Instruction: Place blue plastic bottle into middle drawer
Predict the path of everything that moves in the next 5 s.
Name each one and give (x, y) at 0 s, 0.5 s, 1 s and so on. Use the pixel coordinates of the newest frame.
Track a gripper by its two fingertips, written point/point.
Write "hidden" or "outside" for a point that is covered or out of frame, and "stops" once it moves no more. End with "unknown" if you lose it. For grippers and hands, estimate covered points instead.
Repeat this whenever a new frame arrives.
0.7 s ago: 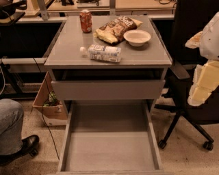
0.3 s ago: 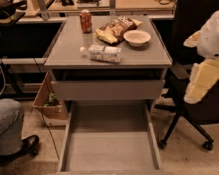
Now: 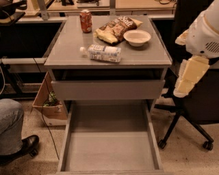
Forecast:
clear plastic bottle with white cap: (102, 53) (102, 53) (102, 53) (102, 53) (102, 53) (102, 53) (102, 53) (102, 53) (104, 55) (109, 57) (120, 63)
robot gripper with yellow fingers: (179, 95)/(177, 41) (145, 82)/(148, 33) (130, 75)/(137, 30) (126, 71)/(135, 28) (115, 65)/(125, 29) (104, 62)/(113, 30) (96, 61)/(105, 33) (98, 61)/(104, 42) (102, 62)/(107, 47) (109, 64)/(114, 49) (120, 70)/(125, 56)

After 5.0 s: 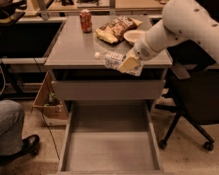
clear plastic bottle with white cap: (120, 63) (127, 71) (130, 84) (131, 101) (133, 117) (133, 123) (130, 126) (125, 128) (116, 132) (112, 135) (109, 136)
robot gripper with yellow fingers: (120, 70)/(125, 56) (129, 79)/(133, 64) (132, 92)/(135, 76) (134, 108)/(135, 92) (137, 124)/(136, 109) (137, 130)/(136, 116) (134, 133)/(133, 119) (128, 135)/(128, 122) (119, 139)/(120, 126) (114, 141)/(115, 129) (112, 142)/(113, 130)

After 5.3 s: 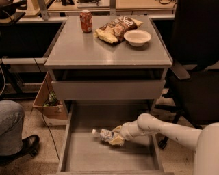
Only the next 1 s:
robot gripper with yellow fingers: (111, 143)/(112, 131) (111, 145)/(114, 129) (115, 150)/(120, 123)

